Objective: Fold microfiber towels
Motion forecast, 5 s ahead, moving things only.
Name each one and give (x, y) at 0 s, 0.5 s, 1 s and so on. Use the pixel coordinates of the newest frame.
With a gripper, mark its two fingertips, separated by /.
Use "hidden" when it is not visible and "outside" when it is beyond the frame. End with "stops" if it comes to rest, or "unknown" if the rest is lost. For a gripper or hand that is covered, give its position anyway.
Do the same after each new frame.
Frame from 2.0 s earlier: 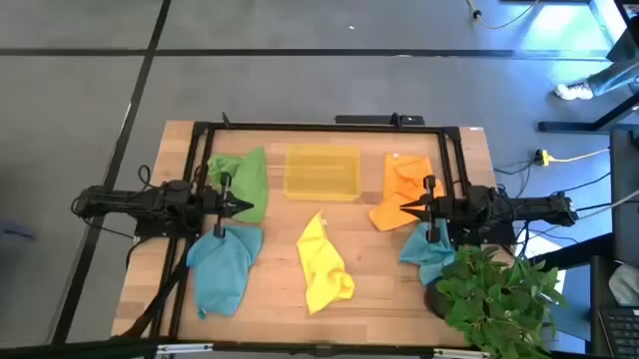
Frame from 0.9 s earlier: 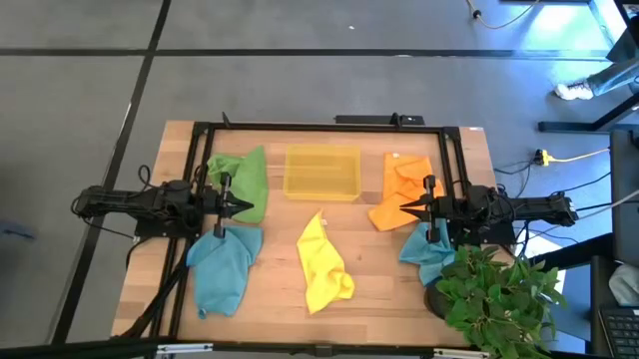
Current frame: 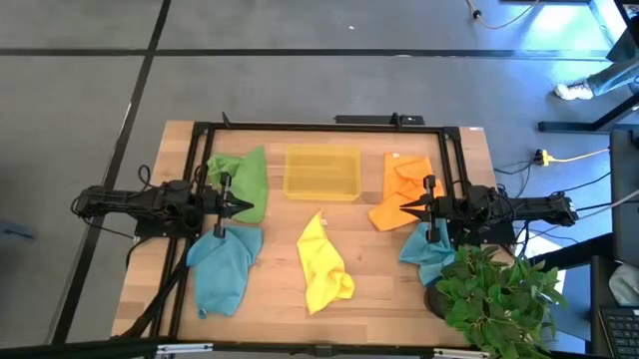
robot's right gripper: (400, 210)/(400, 208) (400, 210)/(400, 208) (400, 210)/(400, 208) (400, 210)/(400, 208) (400, 210)/(400, 208) (400, 210)/(400, 208) (400, 210)/(400, 208) (400, 210)/(400, 208) (410, 200)/(410, 198) (410, 181)/(411, 179) (413, 197)/(413, 195)

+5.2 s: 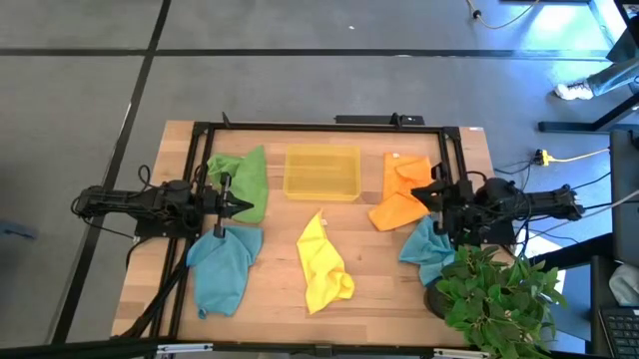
robot's right gripper: (410, 192)/(410, 190) (387, 219)/(386, 217) (377, 243)/(375, 238) (367, 254)/(363, 240) (346, 267)/(342, 253) (338, 292)/(332, 280) (342, 307)/(335, 296) (334, 312)/(327, 301) (332, 308)/(325, 297) (328, 302)/(322, 293) (323, 289)/(321, 286)

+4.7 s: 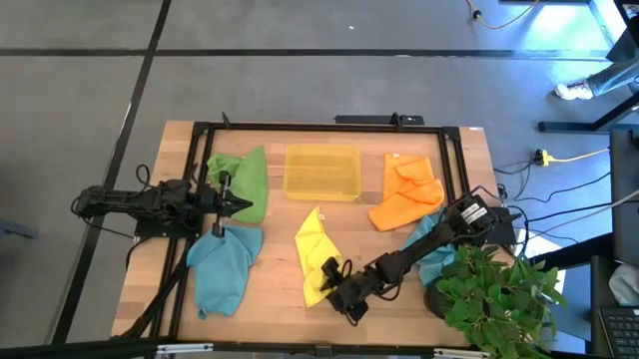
yellow microfiber towel: (319, 260) (316, 253) (316, 251) stops
robot's left gripper: (253, 205)/(253, 205) (245, 197)/(245, 197) (244, 196)/(244, 196) (257, 206)/(257, 206) (267, 220)/(267, 220) (295, 252)/(295, 252) (304, 265)/(304, 266) (318, 267)/(316, 277) (317, 256)/(317, 267) (317, 239)/(319, 249) (319, 253)/(319, 256)
robot's right gripper: (325, 296)/(322, 290) (321, 285)/(320, 283) (323, 284)/(322, 282) (319, 281)/(319, 279) (318, 269)/(318, 267) (322, 263)/(322, 261) (324, 258)/(324, 255) (328, 248)/(328, 246) stops

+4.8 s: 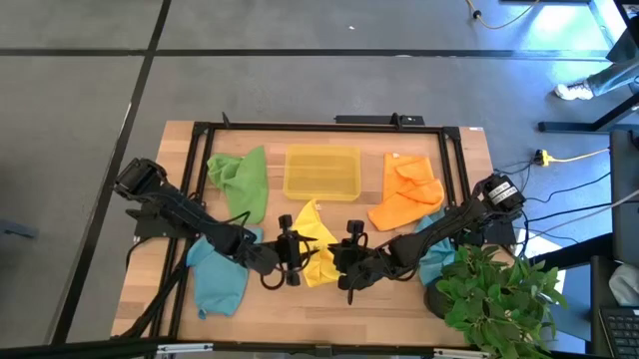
robot's left gripper: (318, 242)/(319, 250) (316, 257)/(317, 262) (317, 246)/(319, 264) (319, 240)/(323, 258) (320, 245)/(322, 255) (321, 246)/(321, 246) (321, 233)/(321, 233) (312, 216)/(312, 216) (300, 228)/(300, 228) (294, 253)/(294, 253) (295, 254)/(295, 254)
robot's right gripper: (329, 248)/(329, 246) (330, 248)/(330, 245) (330, 248)/(330, 245) (330, 248)/(330, 245) (330, 248)/(330, 245) (330, 247)/(330, 243) (335, 246)/(340, 232) (335, 247)/(340, 234) (337, 254)/(339, 242) (337, 273)/(337, 262) (331, 270)/(331, 258)

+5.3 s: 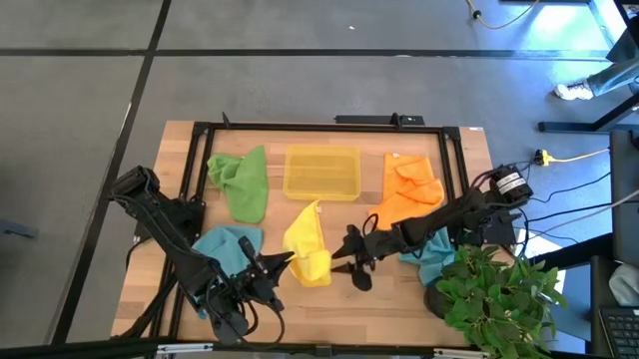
yellow microfiber towel: (308, 248) (308, 248) (308, 248) (308, 248) (312, 240) (323, 216) (328, 211) (328, 239) (325, 255) (322, 249) (321, 251)
robot's left gripper: (294, 254)/(294, 254) (296, 250)/(296, 250) (296, 250)/(296, 250) (296, 250)/(296, 250) (292, 239)/(292, 239) (284, 178)/(284, 178) (282, 188)/(282, 188) (277, 231)/(277, 231) (272, 218)/(272, 218) (275, 205)/(275, 205) (289, 203)/(289, 203)
robot's right gripper: (332, 271)/(331, 260) (330, 278)/(327, 266) (328, 270)/(326, 260) (325, 257)/(325, 256) (339, 229)/(339, 229) (376, 188)/(376, 188) (379, 196)/(379, 196) (387, 233)/(387, 233) (382, 229)/(382, 229) (372, 222)/(372, 222) (369, 210)/(369, 210)

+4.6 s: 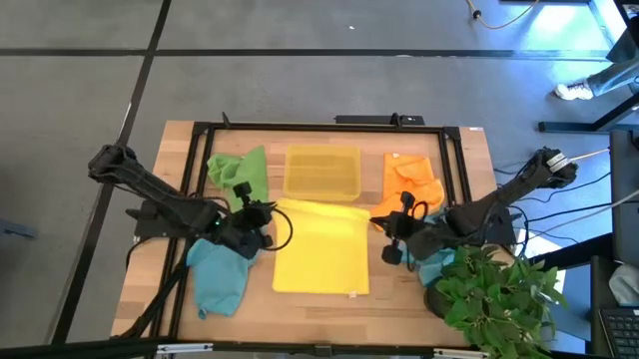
yellow microfiber towel: (321, 247) (321, 252) (321, 257) (321, 261) (321, 261) (321, 261) (321, 261) (321, 261) (321, 261) (322, 259) (324, 255)
robot's left gripper: (276, 203)/(276, 203) (289, 205)/(289, 205) (284, 236)/(284, 236) (283, 256)/(283, 256) (283, 266)/(283, 266) (281, 269)/(281, 270) (276, 280)/(274, 286) (284, 264)/(284, 271) (295, 255)/(295, 259) (282, 251)/(282, 251) (289, 240)/(289, 241)
robot's right gripper: (371, 219)/(371, 219) (369, 215)/(369, 215) (367, 246)/(367, 246) (364, 265)/(364, 265) (370, 284)/(370, 284) (368, 287)/(367, 282) (373, 297)/(370, 289) (366, 277)/(365, 270) (359, 251)/(359, 244) (367, 239)/(367, 236) (363, 223)/(364, 220)

